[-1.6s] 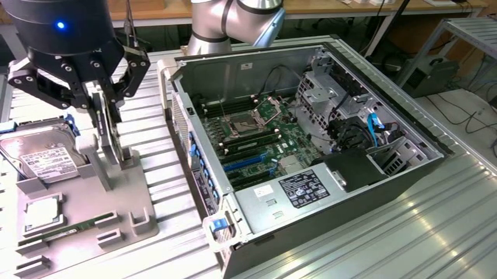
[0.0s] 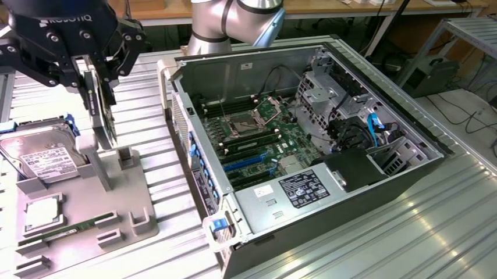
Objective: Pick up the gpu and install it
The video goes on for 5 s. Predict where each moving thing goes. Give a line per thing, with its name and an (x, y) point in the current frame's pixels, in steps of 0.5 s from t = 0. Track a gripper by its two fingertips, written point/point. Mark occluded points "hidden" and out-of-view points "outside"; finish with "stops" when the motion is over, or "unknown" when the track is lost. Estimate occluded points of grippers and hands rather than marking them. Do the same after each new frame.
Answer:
black graphics card: (100, 106) (97, 99) (95, 94) (94, 91) (93, 91) (91, 85) (90, 82) (92, 84) (94, 86) (97, 87) (101, 88)
gripper: (110, 101)/(94, 105) (108, 95)/(91, 98) (106, 90)/(89, 93) (106, 89)/(89, 92) (105, 88)/(88, 91) (103, 81)/(85, 84) (103, 80)/(85, 83) (105, 83)/(87, 86) (106, 86)/(89, 89) (108, 89)/(90, 92) (115, 88)/(98, 91)

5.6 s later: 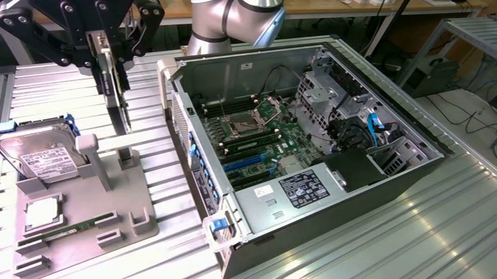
black graphics card: (112, 85) (120, 84) (127, 83) (132, 82) (137, 81) (141, 81) (148, 79) (154, 79) (161, 78) (165, 78) (170, 77)
gripper: (124, 87)/(107, 90) (132, 85)/(116, 88) (137, 85)/(120, 88) (141, 84)/(125, 87) (145, 83)/(130, 86) (150, 83)/(134, 85) (155, 82)/(139, 85) (161, 81)/(145, 84) (165, 80)/(150, 83) (169, 80)/(154, 82) (173, 79)/(159, 82)

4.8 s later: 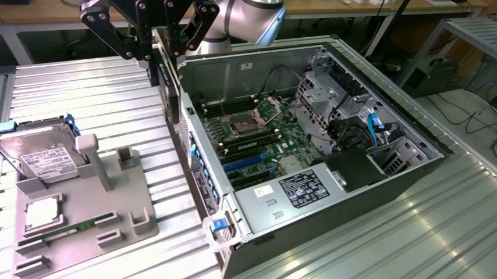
black graphics card: (168, 78) (172, 77) (177, 76) (181, 76) (186, 75) (192, 75) (195, 75) (200, 75) (204, 74) (207, 74) (211, 74)
gripper: (172, 79)/(157, 82) (176, 79)/(162, 81) (180, 78)/(166, 81) (184, 78)/(170, 80) (189, 77)/(175, 79) (193, 76)/(179, 79) (197, 76)/(183, 78) (201, 75)/(187, 77) (204, 74)/(190, 77) (207, 74)/(194, 76) (211, 73)/(197, 76)

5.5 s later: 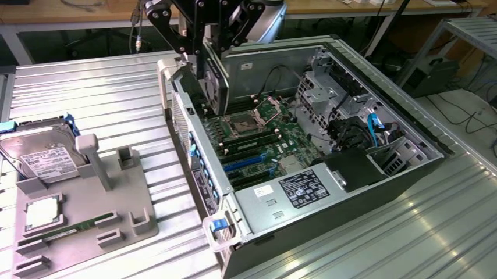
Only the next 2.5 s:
black graphics card: (214, 74) (217, 73) (221, 73) (226, 72) (231, 72) (235, 71)
gripper: (214, 73)/(200, 75) (216, 73)/(203, 75) (219, 72)/(206, 75) (224, 72)/(211, 74) (227, 71)/(215, 73) (232, 70)/(219, 72)

